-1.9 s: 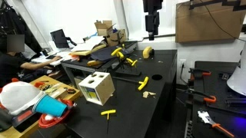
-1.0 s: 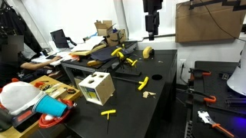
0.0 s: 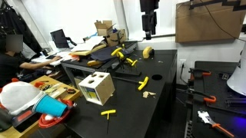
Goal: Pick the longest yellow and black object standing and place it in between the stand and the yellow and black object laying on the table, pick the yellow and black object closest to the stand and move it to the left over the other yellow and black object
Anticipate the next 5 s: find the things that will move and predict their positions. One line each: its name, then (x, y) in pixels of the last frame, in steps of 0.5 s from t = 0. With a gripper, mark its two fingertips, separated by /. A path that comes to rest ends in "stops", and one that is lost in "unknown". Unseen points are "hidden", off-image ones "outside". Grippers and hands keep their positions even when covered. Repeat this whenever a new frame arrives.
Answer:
long yellow and black T-handle hex key: (125, 55) (125, 55) (125, 55) (125, 55) (125, 55) (125, 55) (125, 55) (125, 55) (126, 55) (129, 53) (130, 53)
gripper: (153, 35)/(149, 40) (147, 38)/(141, 43) (142, 44)/(133, 48) (141, 47)/(129, 51) (144, 51)/(132, 55) (142, 52)/(128, 55) (142, 53)/(129, 56) (142, 53)/(129, 56) (139, 52)/(128, 53) (141, 53)/(130, 54) (147, 53)/(135, 55)

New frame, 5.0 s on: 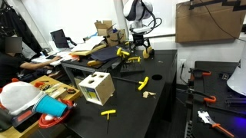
gripper: (147, 53)/(135, 55) (152, 50)/(141, 53) (154, 45)/(142, 48) (152, 42)/(141, 45) (147, 41)/(137, 44) (141, 41)/(132, 44) (138, 41)/(131, 45) (135, 38)/(129, 41) (135, 40)/(129, 42) (133, 44)/(128, 45) (132, 46)/(131, 47)

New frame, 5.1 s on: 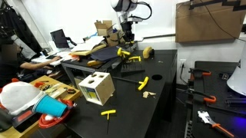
long yellow and black T-handle hex key: (130, 53) (131, 48) (133, 46) (137, 47) (140, 49) (139, 56) (132, 64) (124, 66) (117, 68) (113, 70) (122, 72)
gripper: (132, 46)/(131, 47) (131, 44)/(131, 44) (134, 35)/(133, 36) (136, 32)/(135, 32) (142, 41)/(141, 41) (142, 48)/(140, 48) (135, 58)/(133, 58) (129, 63)/(127, 63) (121, 65)/(119, 65) (117, 66)/(116, 65) (127, 68)/(125, 67)

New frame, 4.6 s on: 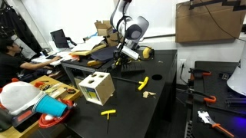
long yellow and black T-handle hex key: (113, 70) (125, 72) (128, 73) (128, 74) stops
gripper: (118, 66)/(116, 65) (132, 70)/(129, 69) (149, 76)/(140, 75) (150, 73)/(140, 75) (149, 70)/(142, 75) (144, 70)/(140, 77) (137, 69)/(133, 75) (135, 69)/(130, 76) (135, 73)/(132, 78) (134, 75)/(134, 76) (136, 74)/(136, 74)

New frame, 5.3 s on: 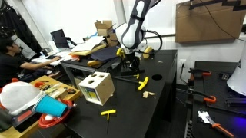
gripper: (139, 71)/(138, 73) (140, 70)/(138, 76) (139, 71)/(137, 78) (137, 71)/(136, 77) (137, 72)/(136, 77) (137, 74)/(136, 78) (137, 76)/(137, 77) (136, 71)/(136, 71) (133, 63)/(133, 64) (141, 64)/(141, 64) (147, 70)/(147, 70)

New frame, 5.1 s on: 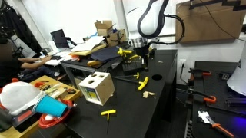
gripper: (147, 71)/(147, 71) (139, 75)/(139, 75) (137, 73)/(136, 75) (138, 73)/(135, 77) (132, 73)/(129, 81) (129, 71)/(126, 78) (128, 70)/(124, 77) (127, 70)/(123, 77) (125, 67)/(123, 75) (125, 68)/(123, 75) (126, 73)/(124, 81)

